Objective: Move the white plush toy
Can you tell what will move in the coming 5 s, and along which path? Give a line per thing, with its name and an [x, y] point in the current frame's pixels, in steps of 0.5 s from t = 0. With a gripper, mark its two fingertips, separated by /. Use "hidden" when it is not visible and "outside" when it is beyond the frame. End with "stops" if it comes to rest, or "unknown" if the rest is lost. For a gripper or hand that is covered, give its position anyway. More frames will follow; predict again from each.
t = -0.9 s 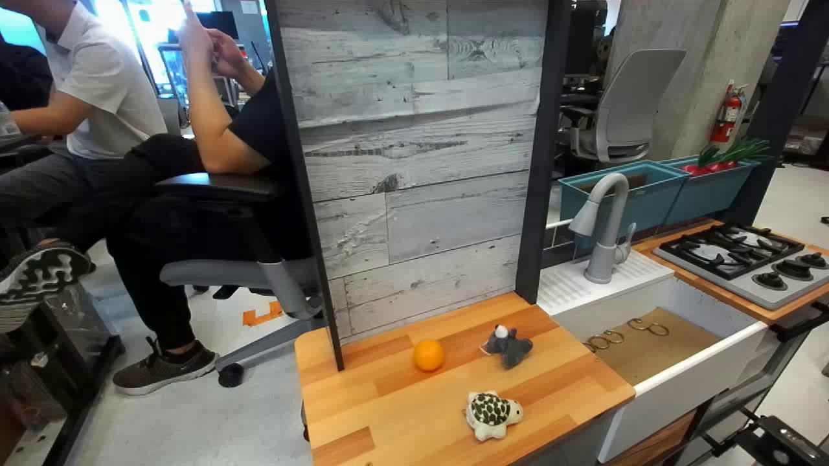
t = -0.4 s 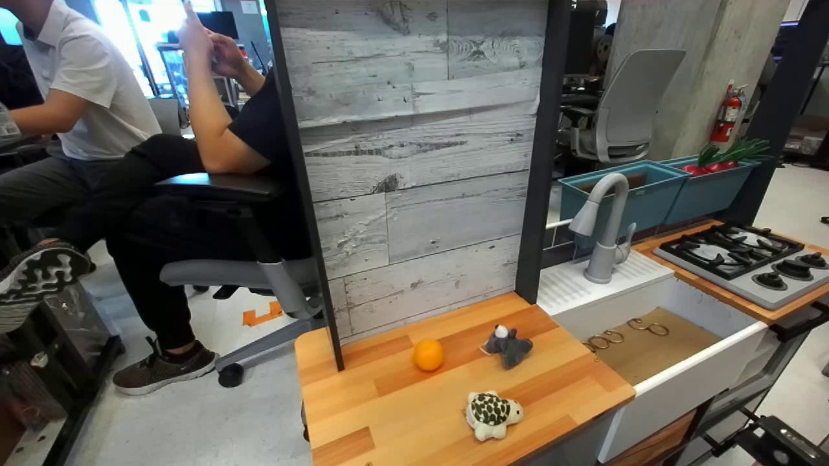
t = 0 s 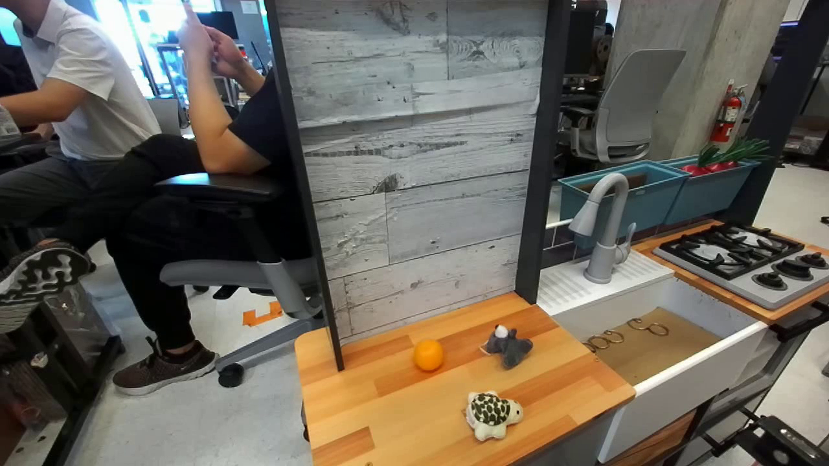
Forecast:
white plush turtle: [492, 414] [492, 414] [492, 414] [492, 414] [492, 414] [491, 415] [490, 415] [481, 407] [479, 386] [515, 371] [559, 354]
gripper: outside outside/[689, 125] [626, 234]/[533, 256] [544, 316]/[469, 338] [533, 368]/[465, 399] [537, 401]/[472, 433] [527, 402]/[465, 433] [494, 411]/[466, 425] [474, 389]/[463, 393] [524, 380]/[513, 382] [565, 365]/[553, 365]

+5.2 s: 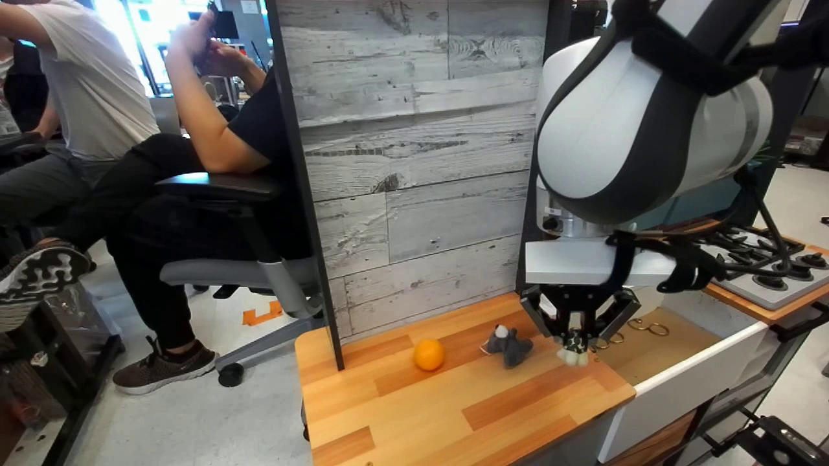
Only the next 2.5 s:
white plush turtle: [574, 346] [594, 353] [592, 369] stops
gripper: [581, 360]/[569, 359] [603, 369]/[591, 368] [608, 382]/[586, 380] [622, 376]/[560, 373] [600, 359]/[524, 359] [551, 319]/[472, 336]

